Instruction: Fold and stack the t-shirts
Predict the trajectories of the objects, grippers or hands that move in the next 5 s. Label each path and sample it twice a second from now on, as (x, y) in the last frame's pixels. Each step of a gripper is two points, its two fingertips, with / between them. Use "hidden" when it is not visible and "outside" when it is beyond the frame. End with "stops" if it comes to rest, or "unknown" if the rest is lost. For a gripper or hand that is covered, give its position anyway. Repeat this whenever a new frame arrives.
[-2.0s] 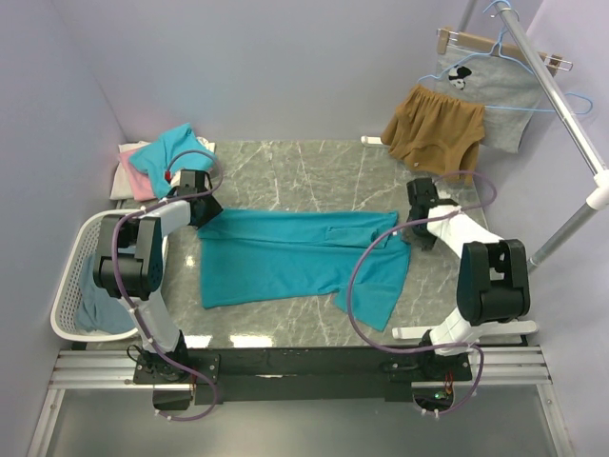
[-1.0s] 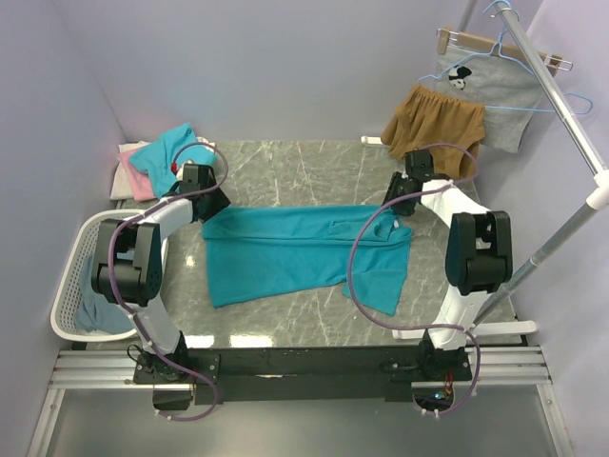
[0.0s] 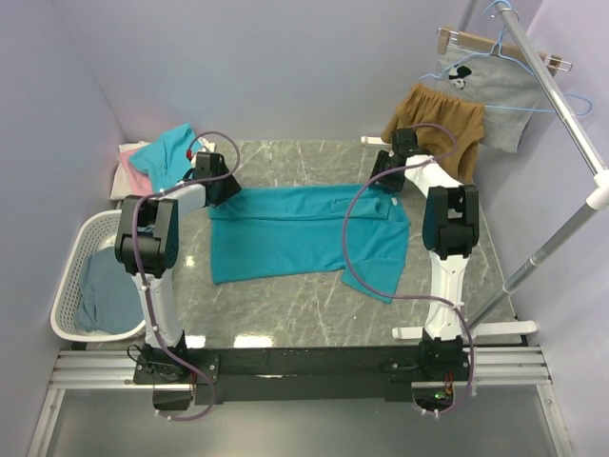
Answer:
teal t-shirt: (310, 233) (310, 233) (310, 233) (310, 233) (310, 234) (309, 235) (309, 250) (309, 253) (302, 251) stops
robot's left gripper: (226, 198)/(239, 189) (234, 179)/(251, 171) (221, 255)/(239, 243) (211, 281)/(227, 267) (213, 286)/(222, 277) (216, 282)/(216, 282) (213, 282)/(213, 282) (202, 269)/(202, 269) (189, 267)/(189, 267) (198, 263)/(198, 263) (196, 257)/(196, 257)
robot's right gripper: (370, 186)/(384, 191) (380, 173)/(400, 179) (384, 258)/(405, 267) (387, 277)/(406, 289) (383, 287)/(401, 299) (387, 288)/(387, 288) (379, 305)/(379, 305) (393, 291)/(393, 291) (386, 280)/(386, 280) (388, 270)/(388, 270) (386, 249)/(387, 250)

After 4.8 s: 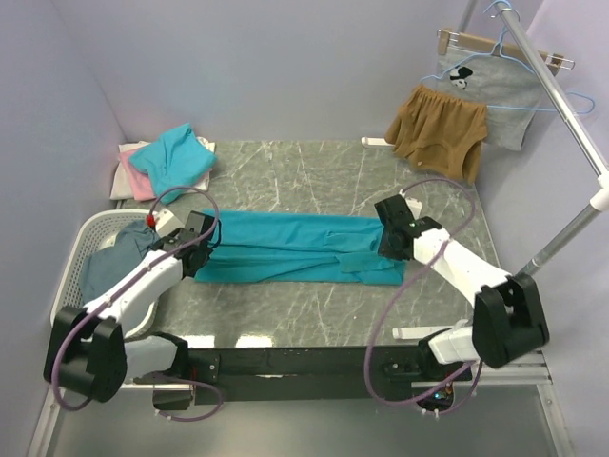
teal t-shirt: (300, 248) (299, 248) (299, 248) (299, 248) (299, 248) (299, 248) (299, 248) (299, 245) (291, 248) (286, 252) (285, 255)
robot's left gripper: (195, 258)/(195, 258) (186, 249)/(207, 232) (210, 248)/(231, 234) (216, 253)/(237, 240) (218, 251)/(239, 238) (219, 251)/(240, 239) (220, 240)/(242, 228) (248, 228)/(268, 220) (247, 241)/(266, 233) (247, 226)/(271, 217) (308, 181)/(327, 179)
robot's right gripper: (389, 255)/(389, 255) (379, 235)/(403, 240) (349, 267)/(369, 273) (338, 266)/(354, 272) (346, 256)/(346, 256) (337, 221)/(354, 224) (361, 220)/(382, 225) (361, 244)/(380, 250) (346, 209)/(365, 213) (361, 167)/(381, 173) (352, 203)/(371, 209)

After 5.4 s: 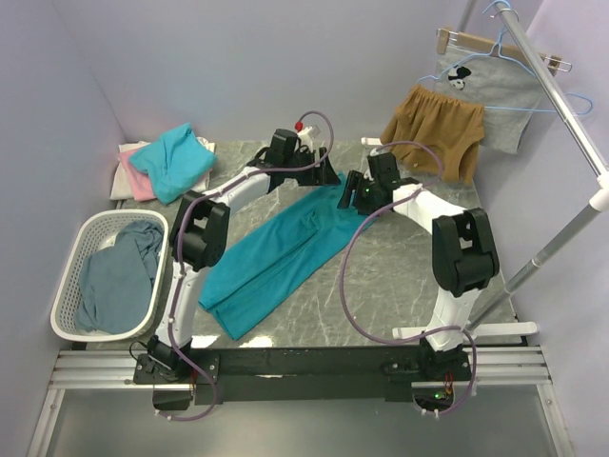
teal t-shirt: (285, 255) (285, 255) (285, 254) (283, 252) (281, 252) (281, 252) (281, 252) (281, 252) (291, 257) (301, 263) (305, 265)
robot's left gripper: (324, 184)/(340, 184) (322, 198)/(338, 197) (312, 190)/(329, 190) (305, 190)/(323, 190) (276, 213)/(296, 209) (266, 208)/(287, 201) (239, 254)/(261, 245) (233, 283)/(254, 272) (258, 306)/(280, 298) (264, 276)/(290, 268) (260, 197)/(281, 189)
robot's right gripper: (339, 206)/(357, 212) (339, 216)/(357, 223) (342, 217)/(361, 223) (343, 209)/(363, 215) (326, 186)/(346, 191) (332, 166)/(353, 170) (290, 245)/(312, 242) (267, 286)/(289, 280) (285, 292)/(310, 289) (332, 262)/(361, 263) (334, 201)/(359, 207)

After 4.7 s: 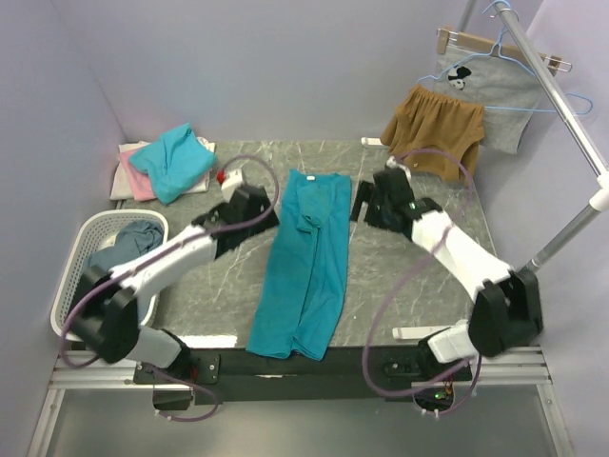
teal t-shirt: (305, 265) (305, 265) (305, 265) (305, 264) (300, 253) (294, 242) (290, 235) stops
robot's left gripper: (249, 228)/(274, 219) (259, 202)/(280, 195) (278, 197)/(295, 192) (293, 188)/(298, 187) (291, 173)/(291, 173) (261, 163)/(276, 153) (247, 189)/(269, 177) (229, 271)/(254, 258) (234, 299)/(256, 286) (244, 303)/(256, 294) (248, 305)/(257, 300)
robot's right gripper: (352, 217)/(379, 224) (333, 199)/(357, 206) (335, 197)/(358, 204) (336, 196)/(359, 203) (336, 197)/(359, 205) (338, 205)/(360, 212) (336, 237)/(360, 242) (321, 274)/(344, 276) (318, 299)/(339, 303) (311, 311)/(321, 313) (316, 311)/(324, 313)

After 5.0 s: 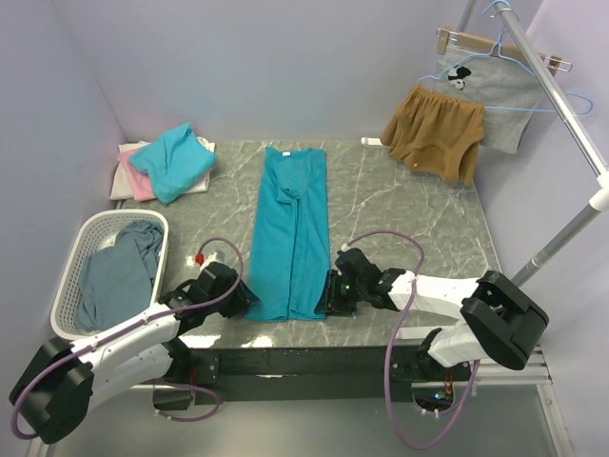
teal t-shirt: (290, 235) (290, 236) (290, 240) (291, 229) (292, 215) (290, 210) stops
robot's left gripper: (248, 305)/(257, 300) (251, 311)/(252, 311) (251, 313)/(251, 313) (265, 281)/(265, 281) (265, 241)/(265, 241) (253, 224)/(270, 215) (250, 206)/(272, 196) (264, 227)/(284, 218) (258, 210)/(277, 201) (254, 210)/(274, 200) (235, 214)/(258, 203)
robot's right gripper: (316, 311)/(324, 313) (319, 311)/(322, 312) (325, 308)/(325, 308) (319, 279)/(319, 279) (321, 243)/(321, 243) (319, 224)/(339, 227) (312, 218)/(333, 221) (299, 227)/(319, 230) (302, 223)/(321, 225) (306, 221)/(326, 223) (320, 216)/(342, 218)

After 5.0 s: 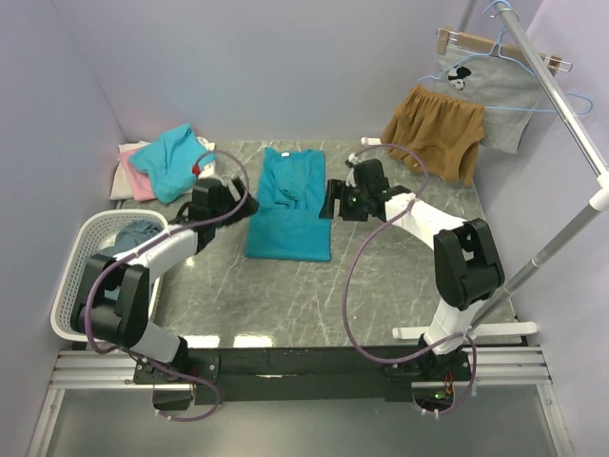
teal t-shirt: (289, 207) (289, 207) (290, 207) (292, 209) (295, 226) (296, 239) (295, 225) (293, 199) (293, 184) stops
robot's left gripper: (235, 214)/(258, 204) (233, 250)/(255, 240) (251, 252)/(265, 245) (260, 251)/(261, 251) (268, 277)/(268, 277) (261, 280)/(261, 280) (260, 224)/(260, 224) (269, 177)/(269, 177) (247, 154)/(266, 144) (267, 147)/(281, 139) (279, 164)/(290, 156)
robot's right gripper: (320, 216)/(342, 218) (328, 246)/(349, 249) (319, 248)/(336, 254) (323, 254)/(323, 254) (331, 270)/(331, 270) (334, 283)/(334, 283) (327, 228)/(327, 228) (323, 186)/(323, 186) (323, 151)/(342, 158) (296, 156)/(314, 161) (300, 162)/(318, 169)

